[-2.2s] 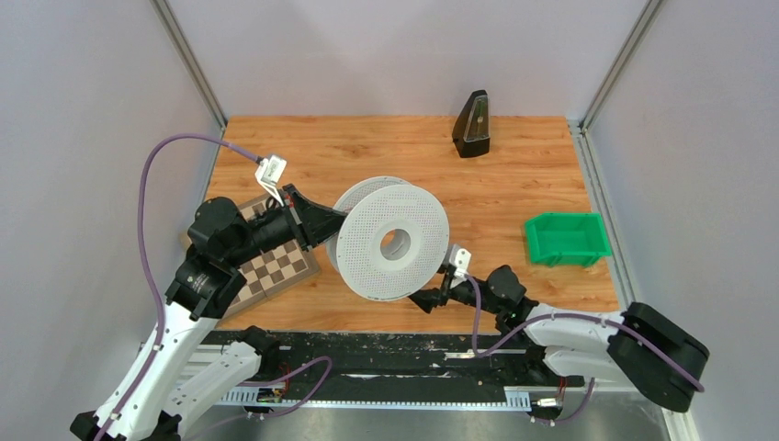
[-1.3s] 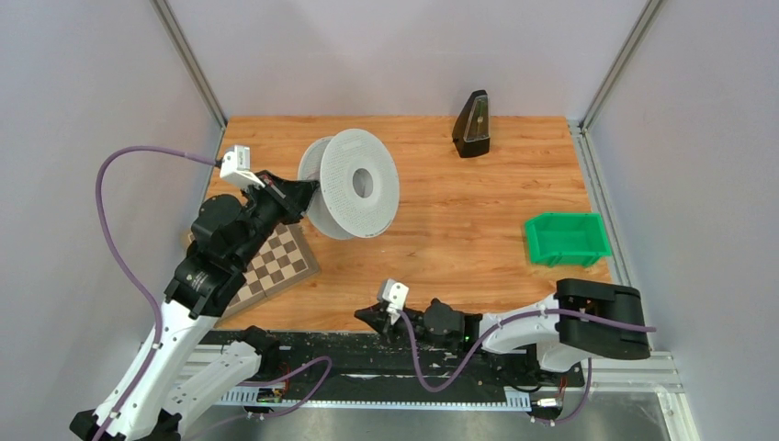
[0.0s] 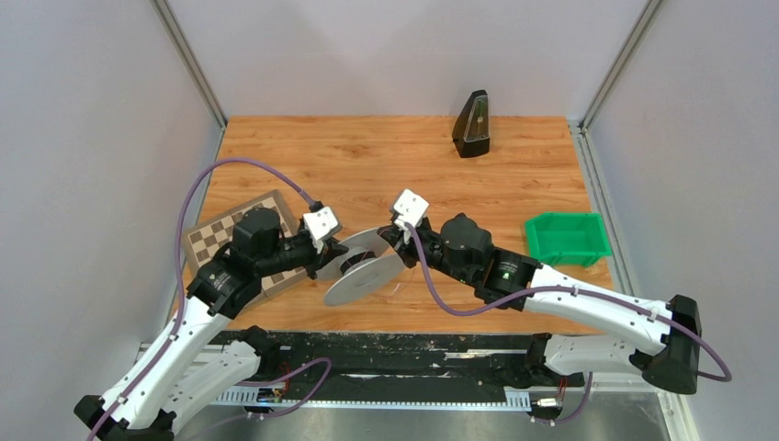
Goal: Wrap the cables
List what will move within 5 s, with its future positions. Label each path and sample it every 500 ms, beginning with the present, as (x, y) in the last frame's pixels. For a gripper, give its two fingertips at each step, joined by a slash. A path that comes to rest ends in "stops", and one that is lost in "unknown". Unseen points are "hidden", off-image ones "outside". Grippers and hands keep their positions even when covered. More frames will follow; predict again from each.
white perforated cable spool: (362, 264) (371, 261) (387, 252) (379, 224) (368, 200) (367, 202) (366, 204) (371, 203) stops
robot's left gripper: (347, 248)/(347, 248) (352, 241)/(352, 241) (358, 229)/(358, 229) (344, 204)/(344, 204) (332, 191)/(332, 191) (326, 187)/(326, 187) (330, 195)/(330, 195) (331, 195)/(331, 195) stops
robot's right gripper: (378, 232)/(379, 231) (418, 241)/(419, 240) (425, 258)/(426, 257) (400, 283)/(401, 282) (384, 301)/(385, 300) (374, 295)/(374, 294) (377, 295)/(381, 291) (377, 296)/(378, 295) (354, 301)/(354, 300) (381, 294)/(387, 275) (406, 301)/(422, 275)

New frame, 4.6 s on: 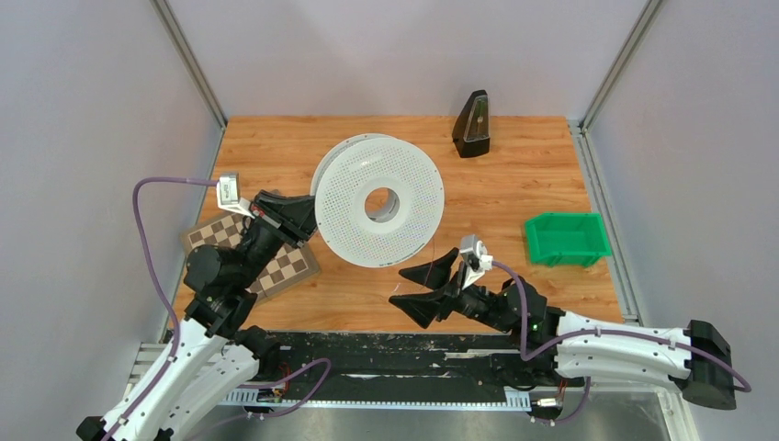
white perforated cable spool: (377, 200) (371, 197) (359, 194) (350, 195) (351, 198) (354, 199) (356, 195) (359, 195) (362, 198) (363, 200) (363, 205)
robot's left gripper: (336, 191)/(336, 191) (332, 189)/(332, 189) (318, 187)/(318, 187) (313, 191)/(313, 191) (316, 192)/(316, 192) (319, 193)/(319, 193) (319, 189)/(319, 189) (326, 192)/(326, 192) (332, 195)/(332, 195) (332, 196)/(332, 196) (333, 206)/(333, 206)
robot's right gripper: (389, 298)/(398, 274) (412, 296)/(430, 273) (408, 292)/(420, 262) (385, 286)/(380, 264) (379, 280)/(368, 265) (385, 257)/(381, 252) (376, 267)/(376, 266) (365, 278)/(366, 277) (355, 261)/(356, 260) (340, 245)/(341, 244) (334, 228)/(335, 227)

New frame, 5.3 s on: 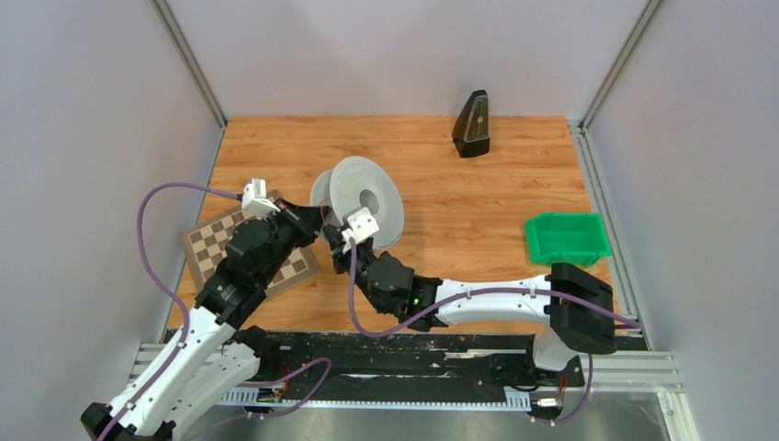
white perforated cable spool: (357, 205) (351, 210) (346, 216) (341, 222) (339, 227) (344, 226) (347, 222) (349, 219) (353, 223) (361, 236) (359, 233)
robot's left gripper: (328, 207)/(328, 207) (323, 215)/(323, 215) (319, 223)/(319, 223) (318, 227)/(318, 227) (315, 233)/(315, 233) (320, 231)/(320, 231) (325, 229)/(325, 229) (324, 227)/(324, 227) (327, 228)/(327, 228) stops
robot's right gripper: (328, 224)/(329, 224) (325, 228)/(327, 227) (324, 231)/(325, 230) (324, 232)/(325, 231) (322, 238)/(325, 236) (322, 243)/(327, 241) (323, 246)/(327, 243) (324, 236)/(327, 234) (324, 236)/(327, 234) (369, 250)/(375, 242) (387, 301)/(388, 287)

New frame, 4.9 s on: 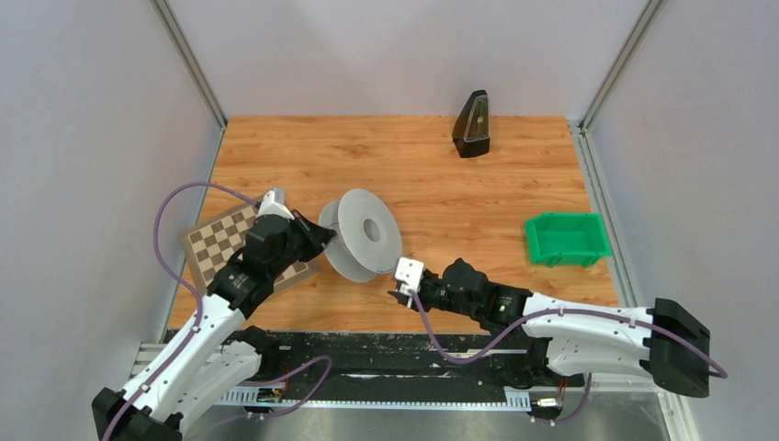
white perforated cable spool: (360, 235) (352, 226) (349, 223) (349, 224) (349, 224) (353, 215) (359, 202) (362, 199) (362, 200) (362, 201) (364, 206)
robot's left gripper: (332, 231)/(332, 231) (325, 222)/(325, 222) (323, 220)/(323, 220) (323, 220)/(323, 220) (323, 221)/(323, 221) (324, 212)/(324, 212) (323, 183)/(323, 183) (325, 185)/(325, 185) (324, 187)/(324, 187) (326, 187)/(326, 187) (333, 195)/(333, 195)
robot's right gripper: (388, 292)/(391, 280) (371, 301)/(370, 289) (362, 288)/(362, 275) (363, 286)/(363, 285) (356, 285)/(356, 283) (381, 275)/(385, 265) (400, 274)/(405, 253) (383, 267)/(377, 252) (388, 256)/(381, 242) (378, 259)/(378, 258) (352, 264)/(352, 263)

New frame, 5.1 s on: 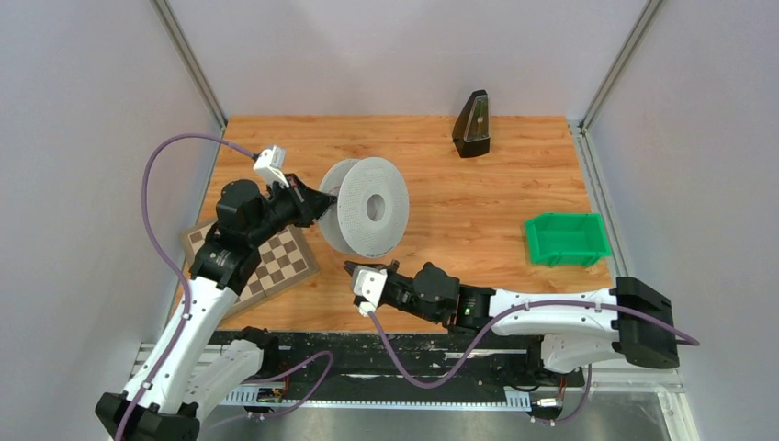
white perforated cable spool: (364, 207) (364, 217) (364, 226) stops
robot's left gripper: (334, 196)/(334, 196) (339, 208)/(339, 208) (345, 214)/(345, 214) (344, 217)/(344, 217) (347, 218)/(347, 218) (343, 216)/(343, 216) stops
robot's right gripper: (345, 265)/(345, 264) (334, 219)/(335, 218) (353, 188)/(354, 187) (376, 189)/(380, 189) (403, 206)/(413, 206) (393, 264)/(400, 254) (342, 298)/(349, 283) (339, 292)/(346, 276) (339, 286)/(339, 285) (339, 281)/(340, 280) (335, 251)/(336, 250)

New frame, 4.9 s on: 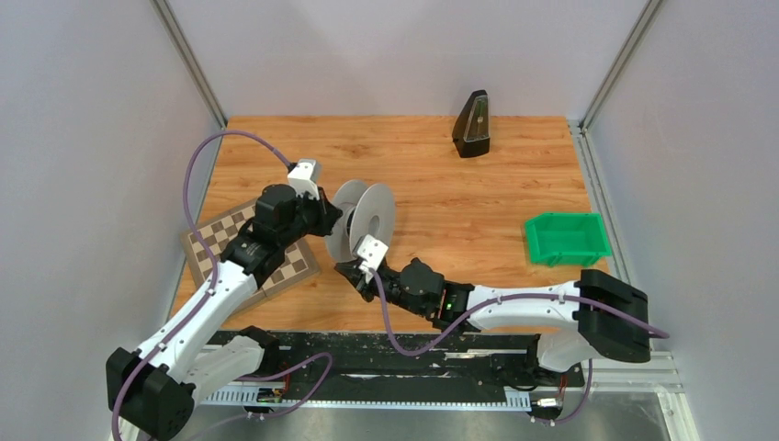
white perforated cable spool: (360, 225) (365, 227) (363, 229) (365, 229) (374, 223) (371, 234) (369, 241) (368, 245) (366, 245) (363, 241) (363, 236)
robot's left gripper: (341, 211)/(341, 211) (342, 213)/(342, 213) (341, 218)/(341, 218) (344, 224)/(344, 224) (350, 215)/(350, 215) (355, 219)/(355, 219) (360, 222)/(360, 222) (361, 224)/(361, 224) (360, 226)/(360, 226) (359, 221)/(359, 221) (357, 218)/(357, 218)
robot's right gripper: (336, 266)/(336, 265) (327, 224)/(328, 224) (338, 202)/(339, 202) (366, 189)/(367, 189) (395, 182)/(396, 182) (408, 203)/(408, 204) (401, 211)/(401, 212) (399, 217)/(400, 220) (403, 223)/(404, 228) (409, 225)/(412, 233) (432, 205)/(438, 220)

